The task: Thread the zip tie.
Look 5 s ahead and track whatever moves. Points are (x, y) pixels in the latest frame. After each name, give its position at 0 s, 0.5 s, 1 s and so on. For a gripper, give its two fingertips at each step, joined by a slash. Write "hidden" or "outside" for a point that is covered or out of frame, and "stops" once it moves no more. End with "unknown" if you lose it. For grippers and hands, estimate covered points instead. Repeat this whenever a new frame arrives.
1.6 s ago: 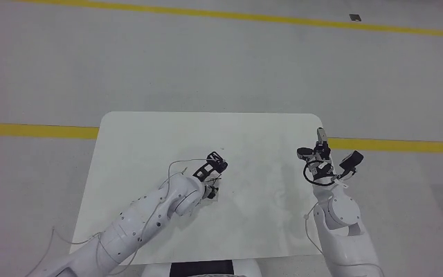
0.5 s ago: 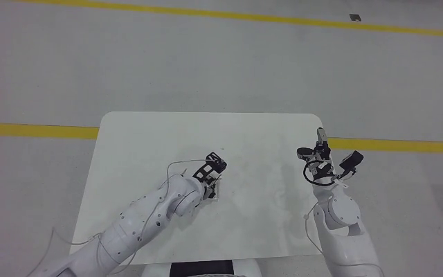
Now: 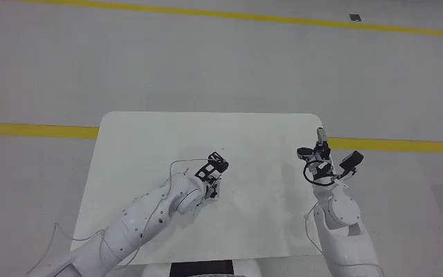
left gripper: (215, 190)/(210, 184) (215, 189)/(211, 184) (214, 188)/(211, 184) (213, 187)/(211, 184) (211, 187)/(209, 185) (209, 188)/(207, 186) (210, 188)/(209, 186) (209, 188)/(208, 186) stops

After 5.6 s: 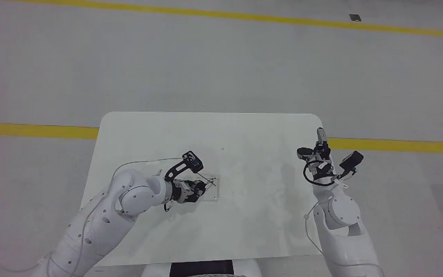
black zip tie: (205, 184) (205, 184) (205, 184) (205, 184) (199, 176) (197, 175) (194, 172) (188, 168) (182, 163) (179, 161) (179, 161)
left gripper: (205, 186)/(204, 184) (205, 186)/(204, 184) (205, 186)/(204, 184) (205, 186)/(204, 184) (201, 176)/(199, 174) (199, 175)/(197, 172) (195, 172)/(194, 170) (190, 167)/(189, 165) (185, 163)/(184, 161) (182, 160)/(181, 158) (182, 160)/(181, 158)
right gripper: (320, 128)/(298, 152) (320, 128)/(298, 152) (320, 128)/(298, 152) (320, 128)/(298, 152) (320, 128)/(298, 152) (320, 128)/(298, 152) (320, 128)/(298, 152) (307, 125)/(291, 149) (291, 121)/(281, 146) (271, 124)/(267, 149) (244, 135)/(245, 161)

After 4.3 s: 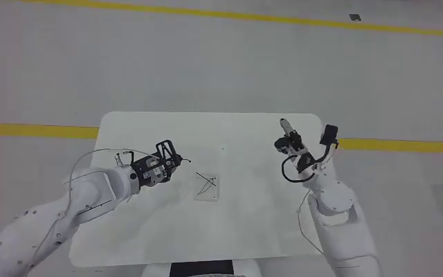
black zip tie: (179, 161) (179, 161) (179, 161) (179, 161) (187, 162) stops
left gripper: (182, 160)/(181, 158) (182, 160)/(181, 158) (182, 160)/(181, 158) (182, 160)/(181, 158) (190, 162)/(189, 160) stops
right gripper: (282, 119)/(276, 144) (255, 131)/(254, 156) (228, 142)/(232, 168) (221, 144)/(224, 170) (213, 145)/(214, 174) (207, 148)/(210, 176) (203, 152)/(207, 177) (201, 157)/(204, 174) (199, 159)/(201, 170) (199, 160)/(200, 167) (199, 160)/(200, 165)

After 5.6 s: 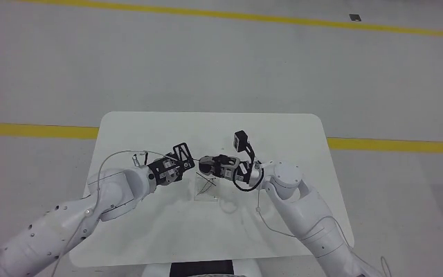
black zip tie: (190, 161) (192, 160) (195, 160) (200, 157) (208, 150) (207, 150) (205, 151) (206, 150) (201, 157) (195, 167) (190, 172)
left gripper: (192, 161)/(191, 159) (194, 164)/(188, 156) (196, 173)/(180, 150) (195, 172)/(173, 145) (192, 160)/(172, 142) (188, 155)/(179, 151) (175, 162)/(180, 163) (175, 159)/(181, 165) (174, 154)/(185, 169) (178, 157)/(188, 172) (184, 161)/(191, 177)
right gripper: (199, 161)/(200, 164) (201, 160)/(201, 164) (204, 160)/(204, 163) (207, 158)/(207, 161) (214, 152)/(214, 155) (216, 153)/(216, 156) (216, 155)/(216, 157) (216, 154)/(216, 156) (212, 160)/(213, 163) (206, 169)/(207, 171) (200, 173)/(201, 175)

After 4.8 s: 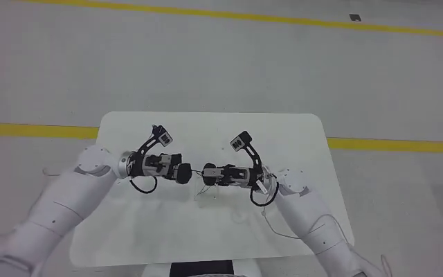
black zip tie: (192, 170) (188, 174) (188, 175) (186, 175) stops
left gripper: (181, 159)/(190, 174) (188, 166)/(193, 181) (187, 164)/(194, 180) (192, 168)/(194, 178) (195, 171)/(193, 179) (195, 175)/(192, 180) stops
right gripper: (202, 172)/(203, 174) (198, 175)/(199, 177) (198, 176)/(199, 178) (196, 177)/(197, 179) (196, 177)/(197, 179) (197, 177)/(198, 179) (196, 178)/(197, 180) (196, 179)/(196, 181) (195, 179)/(196, 181) (195, 179)/(196, 181) (198, 176)/(198, 181)

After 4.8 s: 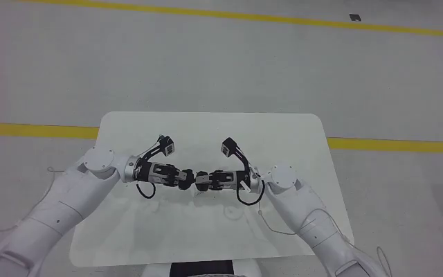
black zip tie: (184, 178) (183, 177) (185, 180) (176, 167) (170, 163) (164, 162) stops
left gripper: (193, 177)/(192, 180) (192, 177)/(191, 180) (194, 180)/(193, 183) (185, 165)/(184, 168) (178, 161)/(178, 163) (173, 159)/(173, 162) stops
right gripper: (195, 179)/(196, 181) (202, 171)/(202, 181) (205, 168)/(205, 182) (205, 168)/(206, 182) (205, 168)/(206, 182) (205, 168)/(206, 182) (204, 167)/(207, 180) (195, 180)/(210, 183) (192, 187)/(211, 184) (189, 190)/(211, 183) (186, 192)/(210, 183)

